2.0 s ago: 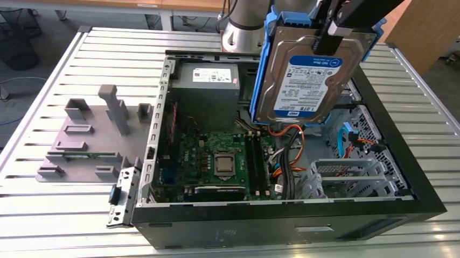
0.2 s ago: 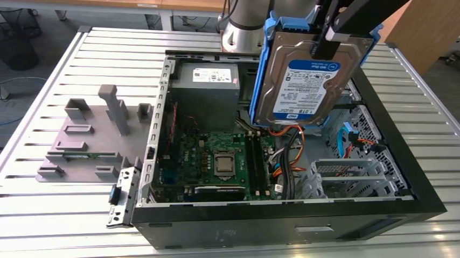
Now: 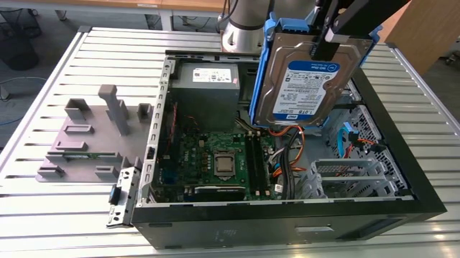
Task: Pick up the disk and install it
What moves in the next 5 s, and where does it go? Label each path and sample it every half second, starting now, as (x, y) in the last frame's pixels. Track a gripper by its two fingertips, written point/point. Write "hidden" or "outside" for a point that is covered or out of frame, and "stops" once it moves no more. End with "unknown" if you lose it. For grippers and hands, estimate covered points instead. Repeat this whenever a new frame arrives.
hard drive in blue caddy: (308, 75) (307, 76) (307, 78) (308, 81) (309, 82) (311, 83) (318, 84) (324, 84) (329, 85) (331, 87) (333, 89)
gripper: (301, 46)/(306, 61) (301, 48)/(306, 63) (301, 51)/(306, 66) (303, 55)/(308, 70) (303, 57)/(309, 72) (304, 57)/(310, 73) (312, 57)/(318, 72) (322, 56)/(328, 72) (327, 56)/(333, 72) (328, 59)/(335, 74) (330, 62)/(337, 78)

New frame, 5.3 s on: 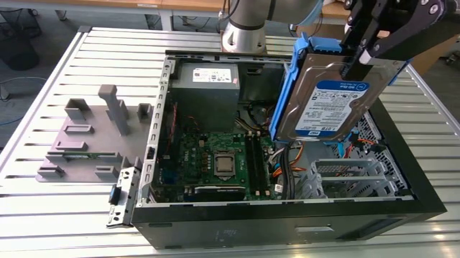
hard drive in blue caddy: (333, 90) (338, 92) (342, 93) (342, 93) (343, 94) (345, 94) (347, 95) (350, 96) (355, 96) (359, 96) (361, 98)
gripper: (331, 63)/(338, 79) (336, 63)/(343, 80) (341, 64)/(348, 80) (341, 64)/(349, 80) (341, 65)/(348, 81) (341, 67)/(348, 83) (344, 67)/(351, 83) (350, 67)/(359, 83) (357, 67)/(365, 83) (362, 66)/(370, 83) (363, 68)/(372, 84)

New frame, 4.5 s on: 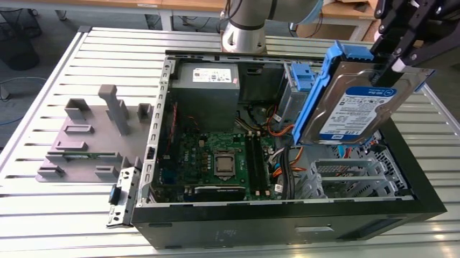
hard drive in blue caddy: (359, 96) (361, 98) (362, 100) (365, 101) (370, 102) (374, 104) (377, 105) (380, 107) (382, 109) (385, 112) (388, 114)
gripper: (362, 66)/(370, 83) (363, 68)/(372, 84) (364, 70)/(373, 87) (368, 71)/(377, 88) (374, 72)/(384, 89) (380, 73)/(389, 89) (384, 74)/(394, 90) (387, 76)/(398, 93) (391, 79)/(401, 96) (394, 82)/(405, 100) (397, 84)/(408, 101)

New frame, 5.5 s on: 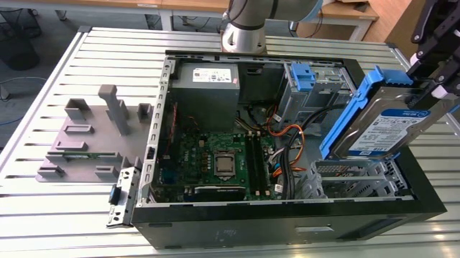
hard drive in blue caddy: (390, 116) (390, 117) (390, 119) (389, 120) (389, 122) (388, 123) (386, 125) (385, 127) (384, 129) stops
gripper: (401, 85)/(411, 102) (404, 86)/(415, 103) (405, 87)/(416, 104) (403, 89)/(414, 106) (401, 92)/(411, 109) (400, 94)/(410, 111) (399, 97)/(409, 114) (399, 100)/(408, 116) (397, 102)/(407, 119) stops

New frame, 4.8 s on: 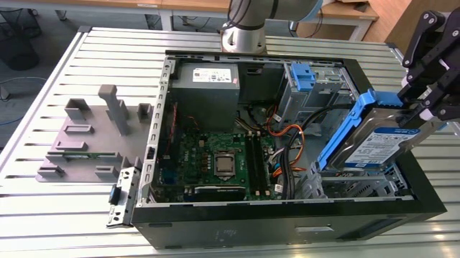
hard drive in blue caddy: (382, 131) (382, 132) (382, 132) (381, 133) (380, 134) (380, 134) (379, 135) (377, 137) (374, 140) (370, 144) (367, 148)
gripper: (396, 105)/(405, 122) (396, 106)/(405, 122) (395, 106)/(405, 123) (396, 107)/(405, 123) (395, 108)/(404, 125) (394, 109)/(403, 126) (393, 110)/(403, 127) (391, 112)/(400, 129) (389, 116)/(397, 133) (385, 121)/(393, 137) (382, 125)/(389, 141)

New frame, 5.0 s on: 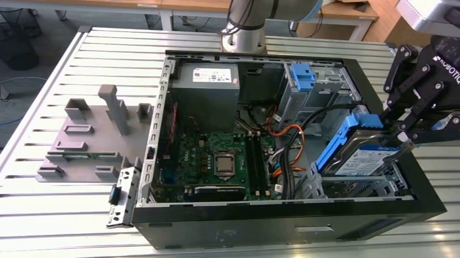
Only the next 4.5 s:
hard drive in blue caddy: (367, 148) (363, 151) (360, 155) (357, 158) (352, 162) (349, 165) (348, 166) (340, 177) (334, 186) (334, 186)
gripper: (382, 125)/(389, 141) (378, 129)/(386, 145) (375, 133)/(383, 149) (372, 137)/(379, 153) (369, 141)/(376, 157) (367, 145)/(373, 160) (366, 146)/(372, 161) (366, 146)/(372, 161) (365, 144)/(373, 163) (364, 146)/(372, 165)

